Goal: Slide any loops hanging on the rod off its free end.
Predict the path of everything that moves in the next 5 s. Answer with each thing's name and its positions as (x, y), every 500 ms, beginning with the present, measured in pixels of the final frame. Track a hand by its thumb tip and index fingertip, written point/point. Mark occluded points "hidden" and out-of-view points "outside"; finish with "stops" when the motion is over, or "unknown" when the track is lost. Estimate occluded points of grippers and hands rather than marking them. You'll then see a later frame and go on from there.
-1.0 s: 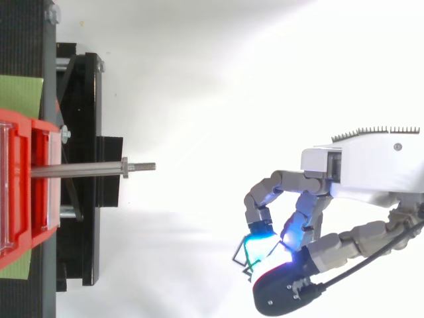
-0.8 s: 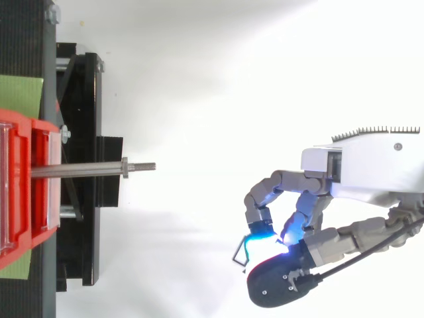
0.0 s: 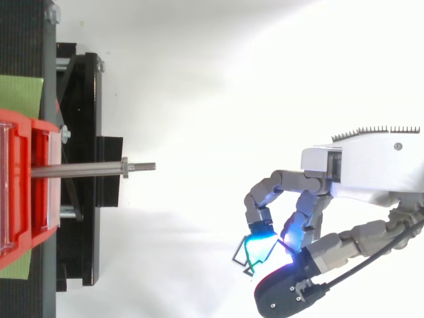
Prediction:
black rectangular loop: (258, 264) (258, 264) (259, 263) (258, 262) (258, 265) (259, 269) (261, 272) (260, 274) (249, 274) (228, 263) (219, 258)
black rectangular loop: (273, 259) (269, 259) (269, 258) (268, 257) (269, 268) (268, 273) (268, 276) (268, 278) (266, 271) (264, 273) (264, 274)
robot hand: (264, 277)/(259, 260) (260, 268)/(260, 260) (257, 266)/(259, 261) (256, 263)/(259, 260) (261, 275)/(258, 266) (261, 280)/(258, 271) (261, 282)/(258, 273) (262, 284)/(258, 274) (255, 273)/(257, 272) (255, 273)/(257, 271) (258, 277)/(258, 271)

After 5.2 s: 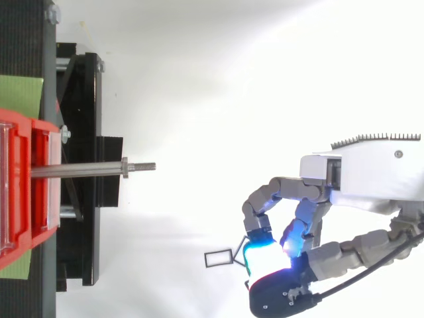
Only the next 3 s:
black rectangular loop: (264, 274) (264, 274) (254, 285) (244, 297) (238, 303) stops
robot hand: (258, 278)/(258, 271) (258, 278)/(258, 271) (251, 290)/(247, 282) (244, 302)/(235, 292) (240, 309)/(228, 299) stops

